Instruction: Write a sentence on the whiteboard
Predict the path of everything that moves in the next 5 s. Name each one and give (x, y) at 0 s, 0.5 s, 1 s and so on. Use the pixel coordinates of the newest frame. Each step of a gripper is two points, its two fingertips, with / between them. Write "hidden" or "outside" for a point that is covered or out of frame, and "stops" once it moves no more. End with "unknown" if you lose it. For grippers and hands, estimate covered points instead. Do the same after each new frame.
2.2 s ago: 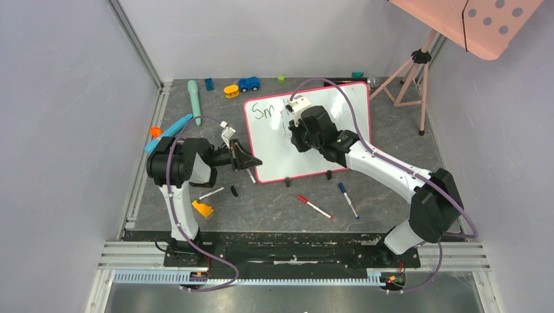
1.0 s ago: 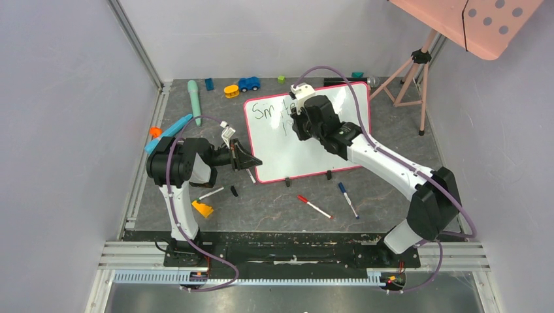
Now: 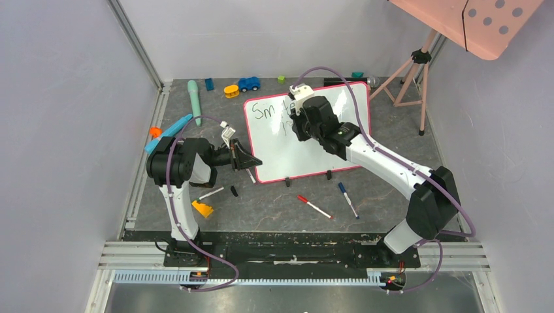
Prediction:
black-ink whiteboard marker: (296, 118) (297, 118) (301, 123) (300, 130) (299, 133) (300, 136) (302, 130) (305, 122) (304, 121) (303, 123) (303, 128)
robot's right gripper: (296, 127)/(297, 126) (296, 126)/(297, 126) (301, 123)/(301, 123) (298, 130)/(299, 129) (297, 132)/(298, 132) (298, 134)/(299, 134) (299, 134)/(300, 134) (303, 118)/(304, 118) (302, 121)/(302, 120) (302, 122)/(303, 122) (302, 130)/(303, 129)

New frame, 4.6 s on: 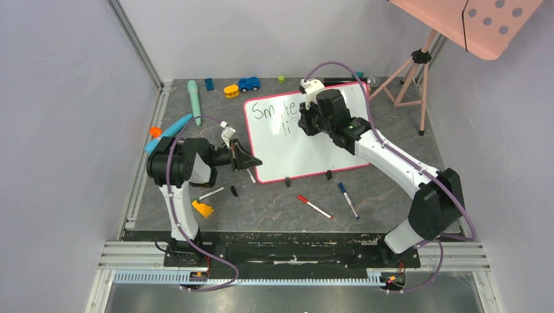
black-ink whiteboard marker: (303, 123) (304, 130) (306, 135) (306, 131) (304, 127) (303, 129) (304, 130) (306, 127) (308, 127) stops
robot's right gripper: (302, 122)/(302, 122) (304, 135)/(305, 134) (303, 135)/(304, 135) (305, 129)/(306, 128) (302, 126)/(303, 126) (300, 128)/(301, 127) (302, 128)/(303, 128) (304, 127)/(305, 126) (307, 124)/(308, 123) (309, 128)/(310, 128) (308, 129)/(309, 129)

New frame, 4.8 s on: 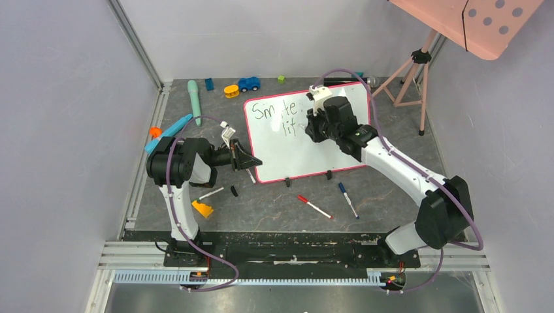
black-ink whiteboard marker: (310, 131) (312, 130) (313, 129) (314, 125) (311, 127) (311, 128) (314, 135) (317, 131) (323, 127) (327, 139) (324, 142)
robot's right gripper: (308, 129)/(309, 129) (310, 128)/(311, 128) (313, 128)/(315, 127) (312, 123)/(313, 122) (310, 126)/(311, 125) (310, 125)/(311, 125) (313, 135)/(313, 134) (314, 129)/(315, 128) (322, 123)/(323, 123) (325, 138)/(326, 138) (320, 142)/(322, 142)

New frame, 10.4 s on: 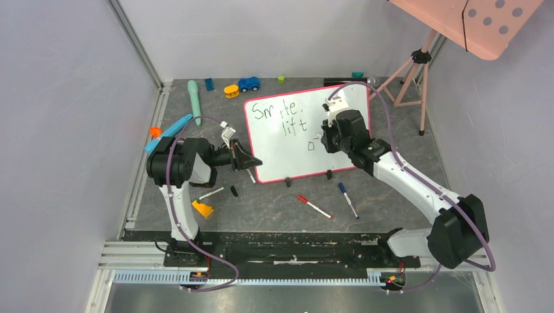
robot's right gripper: (324, 139)/(325, 139) (323, 140)/(324, 139) (324, 146)/(325, 146) (326, 151)/(328, 151) (327, 138)/(328, 138) (326, 138)/(328, 138) (327, 141)/(328, 140) (329, 149)/(330, 148) (329, 141)/(330, 141) (329, 143)/(330, 143) (330, 148)/(331, 148)

